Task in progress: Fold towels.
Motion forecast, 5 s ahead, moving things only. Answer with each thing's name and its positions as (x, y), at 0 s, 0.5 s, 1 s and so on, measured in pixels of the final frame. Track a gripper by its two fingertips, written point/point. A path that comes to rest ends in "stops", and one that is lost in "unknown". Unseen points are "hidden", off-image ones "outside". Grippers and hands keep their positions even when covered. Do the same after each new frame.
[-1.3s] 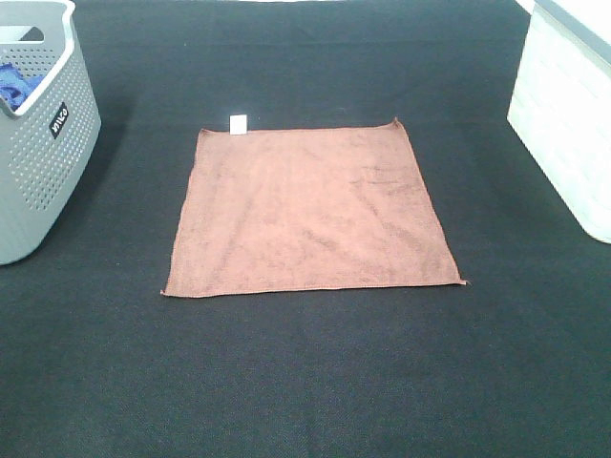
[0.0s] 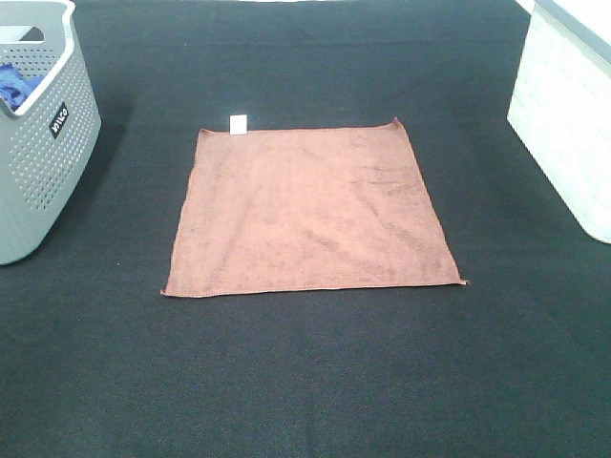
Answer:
left gripper: outside outside outside outside outside outside outside outside (151, 241)/(113, 265) (195, 255)/(157, 276) (229, 246)/(193, 265)
right gripper: outside outside outside outside outside outside outside outside (478, 221)/(545, 239) (429, 235)/(480, 252) (402, 238)/(450, 254)

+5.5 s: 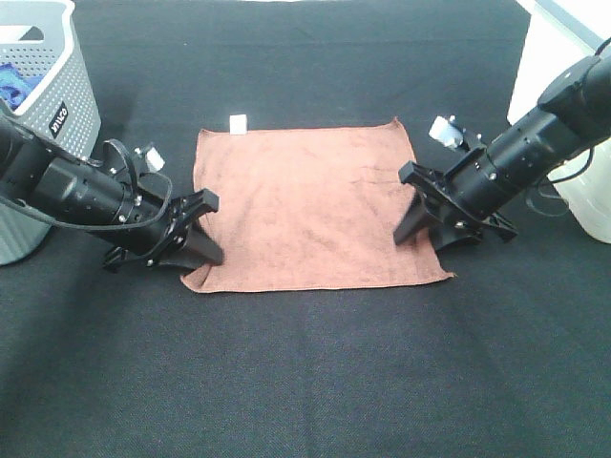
orange towel: (310, 211) (302, 224) (294, 237) (288, 232) (285, 199) (287, 186) (288, 191) (288, 194) (290, 194) (273, 188) (249, 178)
left gripper: (222, 258)/(218, 264) (198, 276)/(193, 283) (173, 293)/(168, 301) (159, 269)/(154, 276) (172, 180)/(168, 186) (199, 151)/(193, 157) (200, 160)/(165, 173) (201, 175)/(156, 191) (200, 187)/(176, 197) (174, 162)/(168, 166) (155, 117)/(148, 121)
right gripper: (397, 241)/(432, 249) (410, 258)/(435, 263) (422, 274)/(439, 278) (425, 249)/(435, 253) (408, 168)/(415, 173) (393, 162)/(402, 165) (386, 157)/(424, 168) (384, 160)/(439, 176) (387, 166)/(442, 182) stops

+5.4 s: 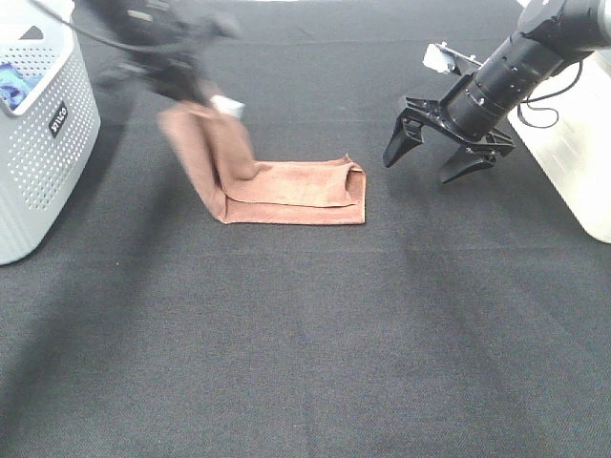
orange towel: (262, 177) (279, 181) (297, 185) (300, 186) (301, 186) (306, 187) stops
left gripper: (210, 103)/(203, 105) (283, 110)/(267, 125) (357, 117)/(330, 144) (345, 87)/(318, 118) (285, 58)/(261, 88) (289, 64)/(265, 93) outside outside outside outside outside
right gripper: (387, 165)/(442, 181) (387, 165)/(442, 181) (387, 165)/(442, 181) (350, 147)/(397, 172) (297, 125)/(332, 161) (323, 152)/(360, 186) (358, 132)/(405, 160) (393, 111)/(449, 133) (454, 138)/(512, 154) (523, 186)/(580, 196) outside

